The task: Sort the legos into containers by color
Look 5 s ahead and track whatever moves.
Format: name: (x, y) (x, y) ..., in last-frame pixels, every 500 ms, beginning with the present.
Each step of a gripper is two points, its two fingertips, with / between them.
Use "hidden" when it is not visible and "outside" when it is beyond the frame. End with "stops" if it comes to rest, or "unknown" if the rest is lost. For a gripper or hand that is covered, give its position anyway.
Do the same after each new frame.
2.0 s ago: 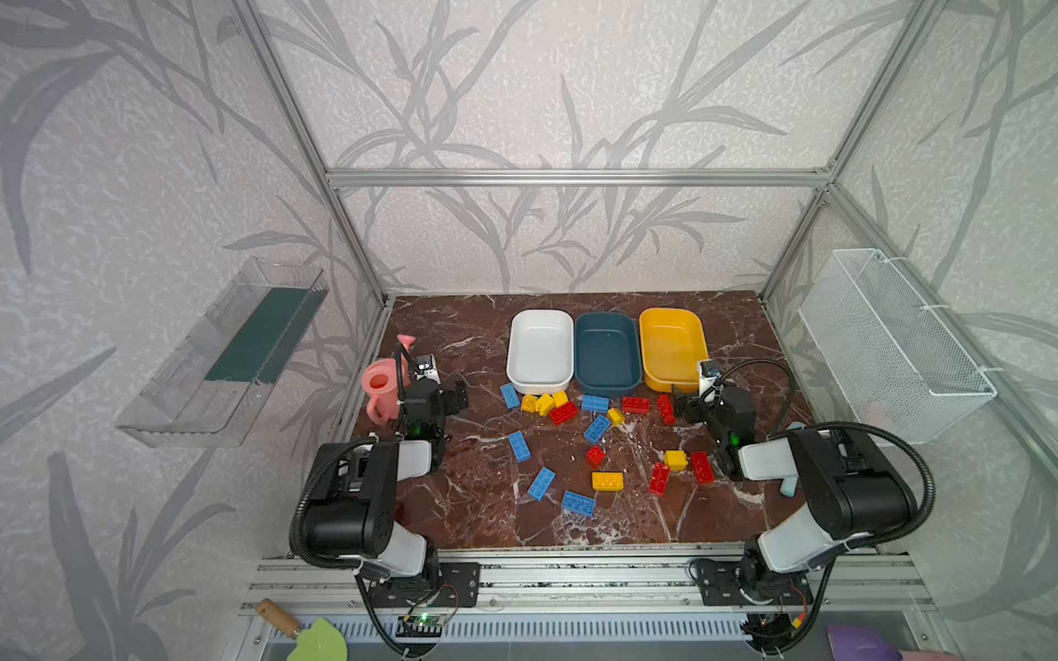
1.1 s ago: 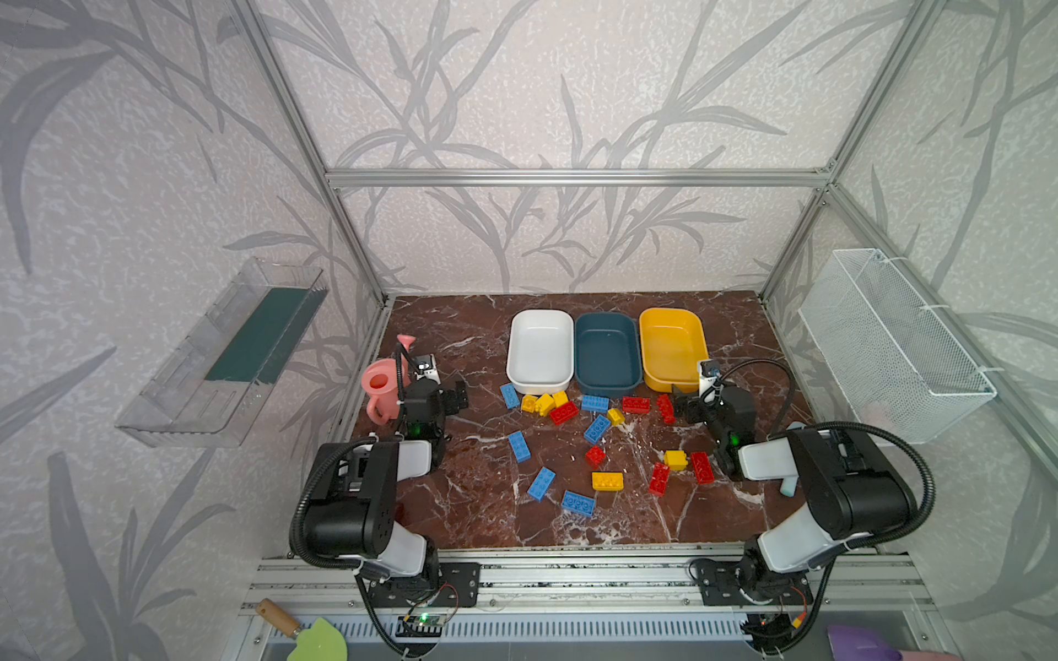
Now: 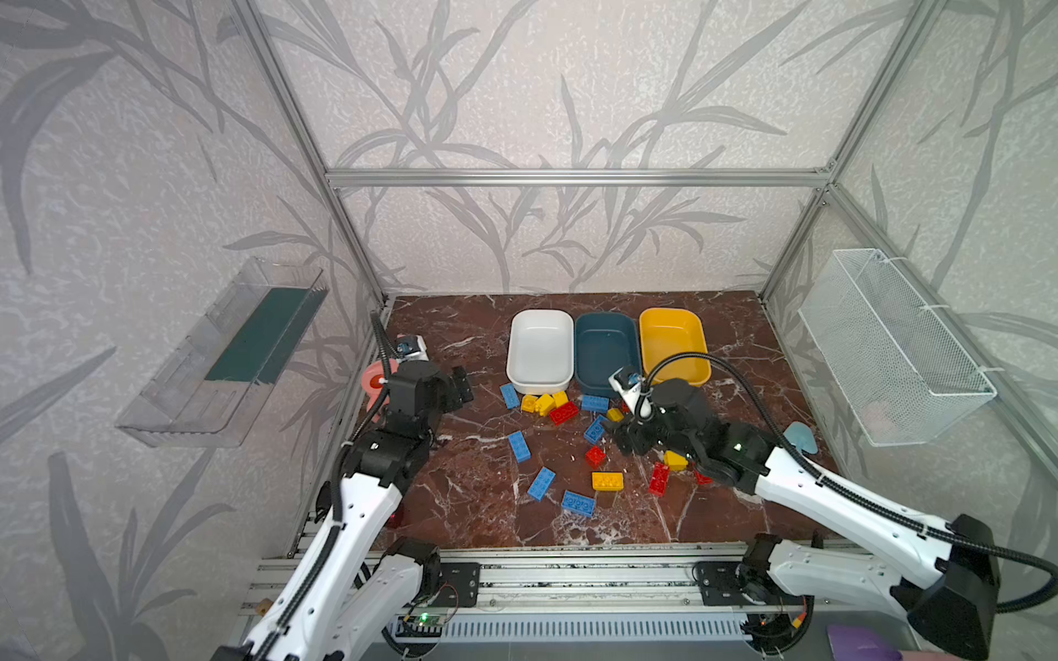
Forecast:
blue lego brick: (579, 502) (579, 502) hidden hidden hidden hidden (541, 362) (534, 356) (540, 362) stops
robot's left gripper: (420, 379)/(462, 367) (401, 419)/(445, 405) (406, 421)/(450, 408) (405, 423)/(449, 411) (406, 425)/(452, 412) (417, 427)/(464, 414) (431, 439)/(475, 427) (443, 438)/(485, 427) (459, 437)/(503, 432) (479, 447)/(516, 438) (488, 453)/(523, 441)
robot's right gripper: (603, 421)/(631, 396) (580, 514)/(593, 479) (573, 526)/(582, 496) (572, 522)/(577, 502) (573, 505)/(578, 493) (560, 407)/(569, 399) (531, 356)/(540, 350) (529, 358)/(539, 353) (532, 360)/(554, 348) (595, 392)/(621, 382) (623, 426)/(651, 422)

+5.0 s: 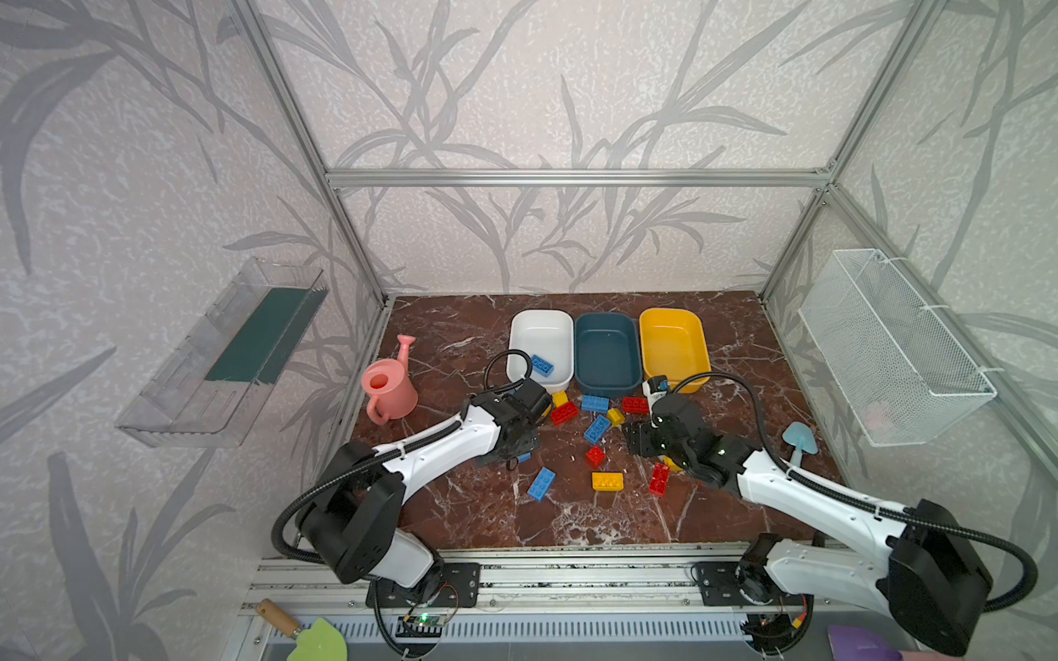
blue lego brick: (519, 446) (523, 443) (527, 440) (527, 440) (526, 440) (522, 438) (522, 438) (522, 438) (522, 438) (523, 437) (527, 418)
robot's left gripper: (488, 453)/(523, 441) (498, 451)/(527, 439) (502, 439)/(534, 426) (508, 444)/(537, 433) (516, 441)/(534, 433) (517, 427)/(531, 422) (519, 366)/(533, 361) (505, 386)/(533, 376) (508, 439)/(537, 427) (520, 438)/(534, 432) (522, 415)/(532, 411)

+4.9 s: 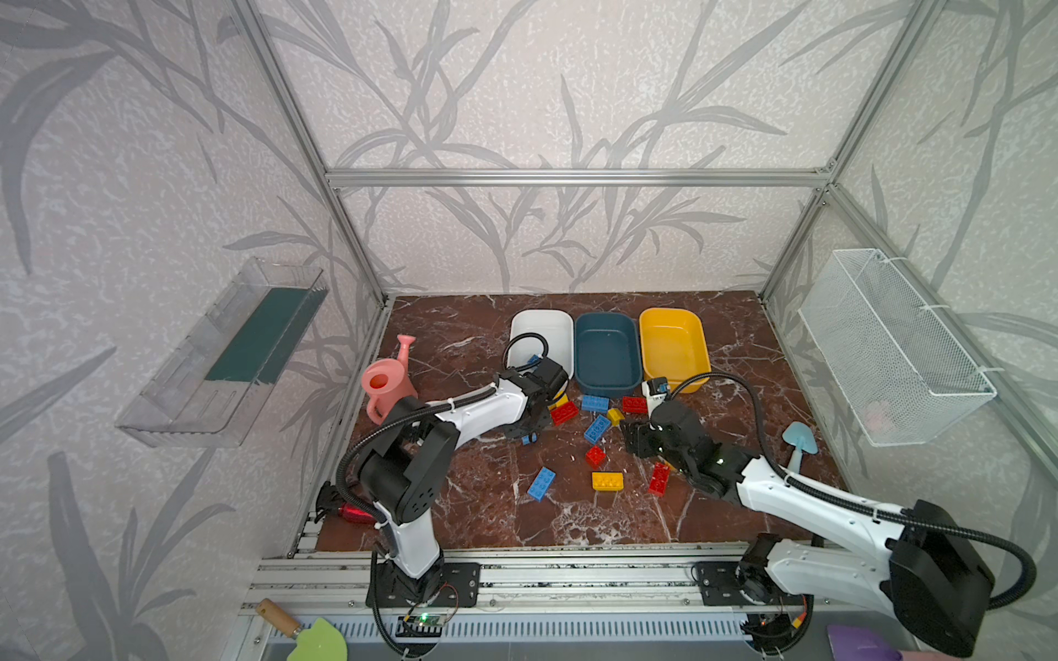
blue lego brick: (526, 433) (531, 357) (534, 372) stops
robot's left gripper: (521, 428)/(531, 424) (523, 351)/(533, 348) (527, 360)/(541, 356) (509, 346)/(540, 337) (464, 397)/(500, 387) (439, 425)/(478, 414) stops
robot's right gripper: (621, 423)/(650, 418) (615, 427)/(645, 419) (612, 432)/(640, 423) (588, 441)/(616, 421) (561, 517)/(584, 477) (538, 525)/(557, 483) (534, 512)/(554, 473) (535, 505)/(553, 466) (536, 498)/(548, 472) (535, 462)/(550, 440) (526, 376)/(544, 361)

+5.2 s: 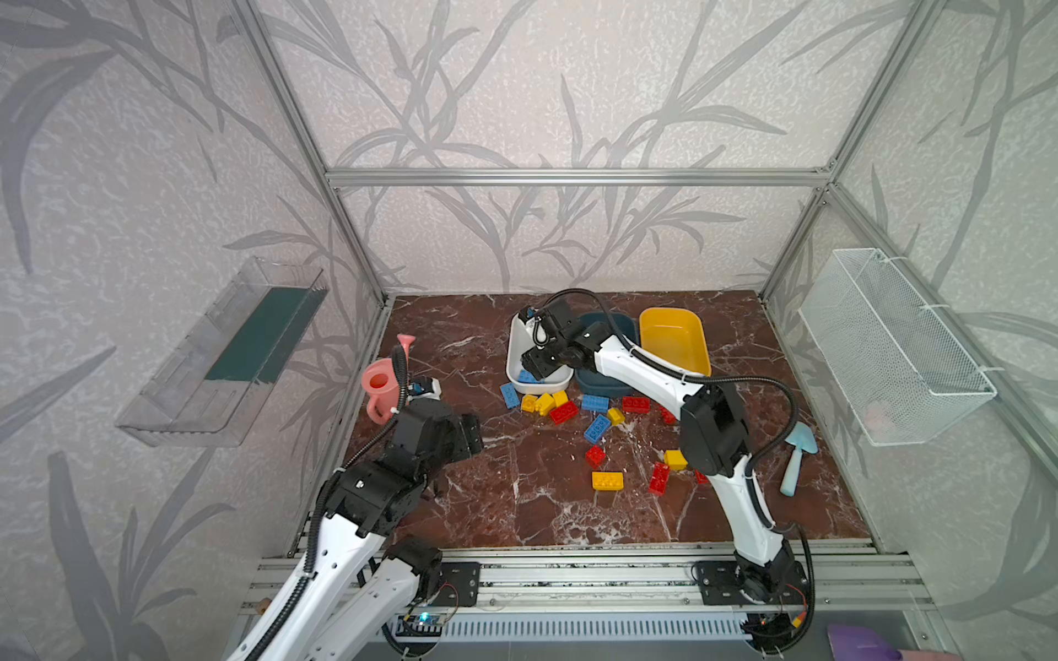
robot's left gripper: (440, 430)/(478, 420) (441, 431)/(479, 421) (452, 434)/(487, 424) (476, 419)/(508, 408) (489, 405)/(517, 394) (493, 404)/(513, 396) (495, 402)/(506, 398) (494, 380)/(504, 376) (513, 349)/(524, 346) (520, 345)/(535, 341) (514, 345)/(541, 339)
robot's right gripper: (525, 366)/(543, 352) (527, 357)/(550, 343) (540, 362)/(568, 345) (588, 424)/(617, 408) (601, 439)/(630, 423) (599, 438)/(629, 422) (600, 438)/(629, 422) (600, 440)/(629, 424) (600, 442)/(629, 426) (600, 443)/(629, 428) (593, 430)/(624, 416)

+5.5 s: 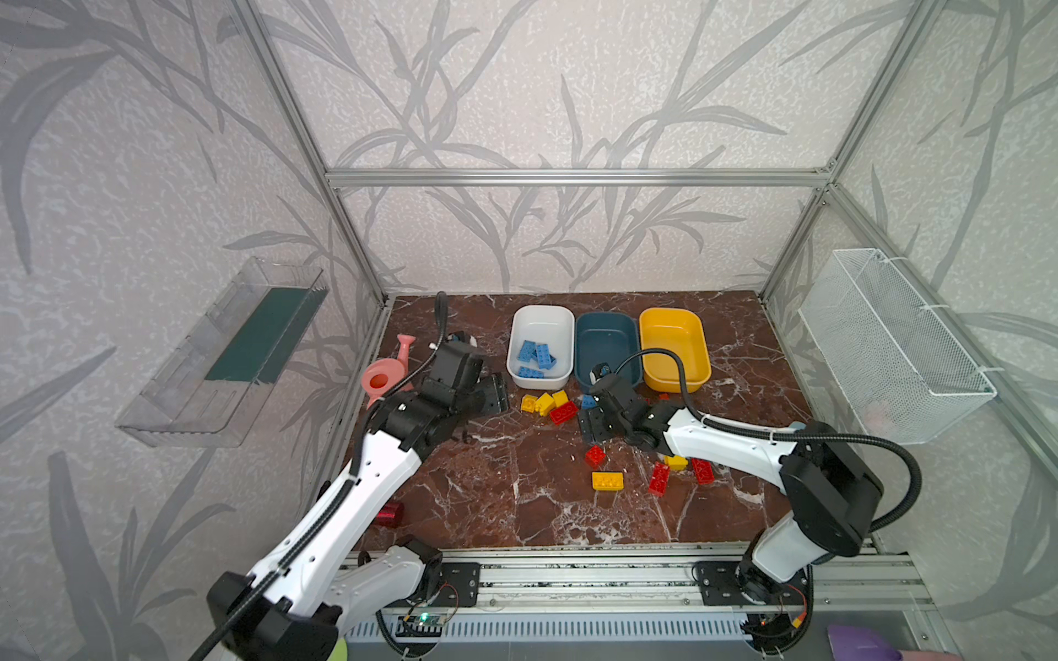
blue lego brick: (595, 403) hidden hidden hidden hidden hidden hidden (531, 359) hidden hidden hidden
robot's left gripper: (476, 391)/(507, 385) (456, 420)/(489, 415) (459, 428)/(491, 425) (460, 429)/(491, 426) (460, 430)/(491, 427) (457, 429)/(489, 426) (457, 429)/(488, 425) (457, 430)/(489, 427) (462, 430)/(493, 428) (507, 421)/(535, 426) (556, 417)/(582, 428)
robot's right gripper: (580, 421)/(615, 410) (577, 404)/(613, 404) (584, 399)/(616, 402) (582, 402)/(614, 405) (584, 403)/(610, 406) (584, 405)/(609, 403) (538, 371)/(562, 364) (528, 352)/(550, 346) (527, 351)/(556, 343) (599, 362)/(630, 357) (637, 423)/(665, 421)

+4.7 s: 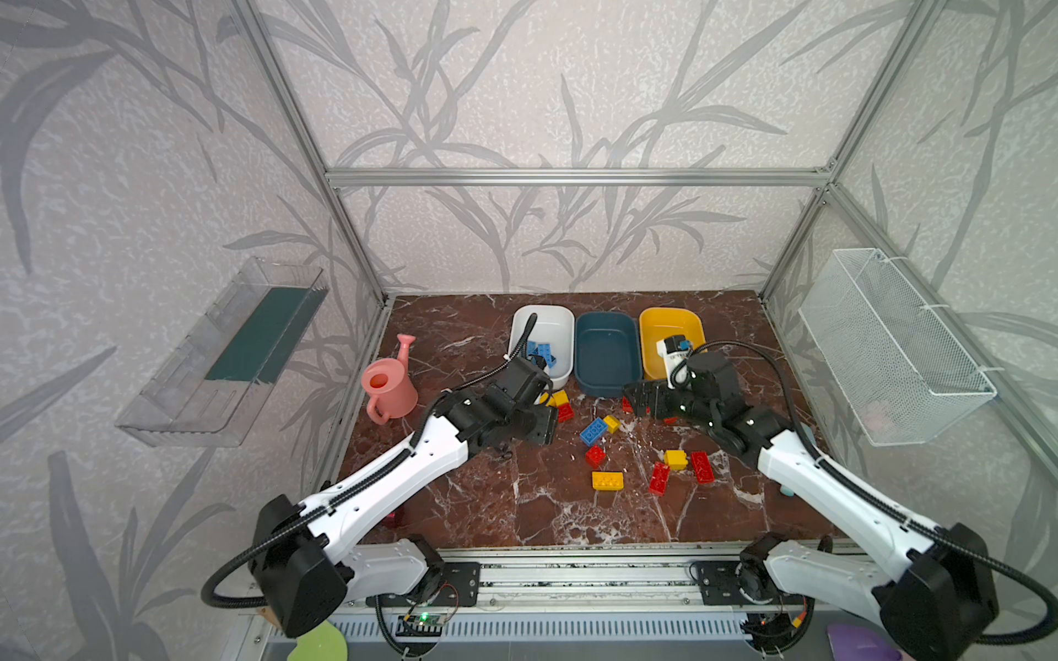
blue lego brick: (593, 431) hidden hidden hidden hidden (544, 347) (541, 345) (537, 343) stops
robot's left gripper: (529, 417)/(556, 424) (566, 422)/(591, 434) (587, 424)/(608, 438) (590, 430)/(605, 439) (590, 425)/(600, 431) (566, 363)/(577, 367) (534, 329)/(544, 330) (522, 333)/(541, 334) (511, 323)/(537, 322) (479, 372)/(513, 369) (458, 414)/(492, 412)
robot's right gripper: (622, 387)/(653, 382) (645, 435)/(672, 432) (655, 438)/(682, 435) (655, 439)/(682, 434) (654, 439)/(681, 435) (648, 442)/(675, 439) (646, 443)/(672, 439) (643, 446)/(672, 443) (635, 438)/(669, 431) (600, 460)/(634, 441) (578, 472)/(607, 450)

